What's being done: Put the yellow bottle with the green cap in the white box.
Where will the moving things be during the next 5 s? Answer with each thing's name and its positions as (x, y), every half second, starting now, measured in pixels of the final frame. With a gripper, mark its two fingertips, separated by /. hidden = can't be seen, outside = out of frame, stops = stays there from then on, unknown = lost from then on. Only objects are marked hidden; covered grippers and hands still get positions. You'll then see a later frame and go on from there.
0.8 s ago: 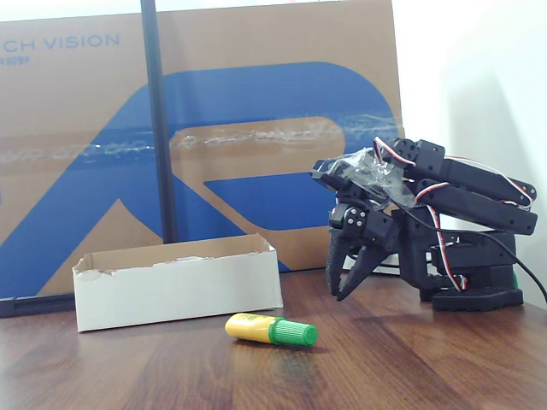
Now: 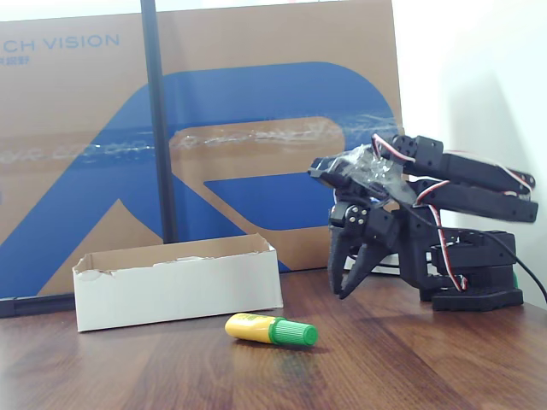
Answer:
yellow bottle with green cap: (271, 330) (271, 330) (271, 330) (271, 330) (271, 330) (271, 330) (273, 329) (278, 326) (267, 291) (244, 235) (221, 179)
robot gripper: (336, 293)/(342, 298) (334, 289)/(341, 294) (330, 286)/(340, 291) (316, 286)/(337, 294) (300, 294)/(327, 303) (285, 304)/(317, 313) (278, 317)/(310, 321) (286, 334)/(308, 329) (271, 305)/(290, 299) (242, 244)/(262, 246) (212, 184)/(233, 193)

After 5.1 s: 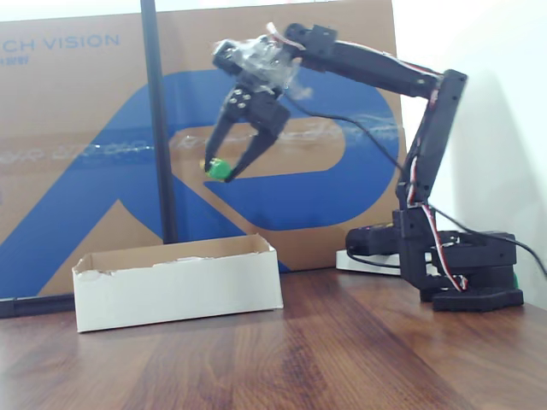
yellow bottle with green cap: (216, 168) (214, 187) (213, 202) hidden hidden hidden hidden hidden hidden hidden hidden
robot gripper: (206, 172)/(227, 182) (201, 187)/(220, 199) (197, 200)/(215, 212) (199, 201)/(216, 211) (218, 218)/(231, 225) (247, 245)/(257, 251) (277, 272)/(282, 277) (303, 283)/(308, 288) (330, 293)/(335, 298) (336, 296)/(341, 302) (338, 297)/(343, 303)

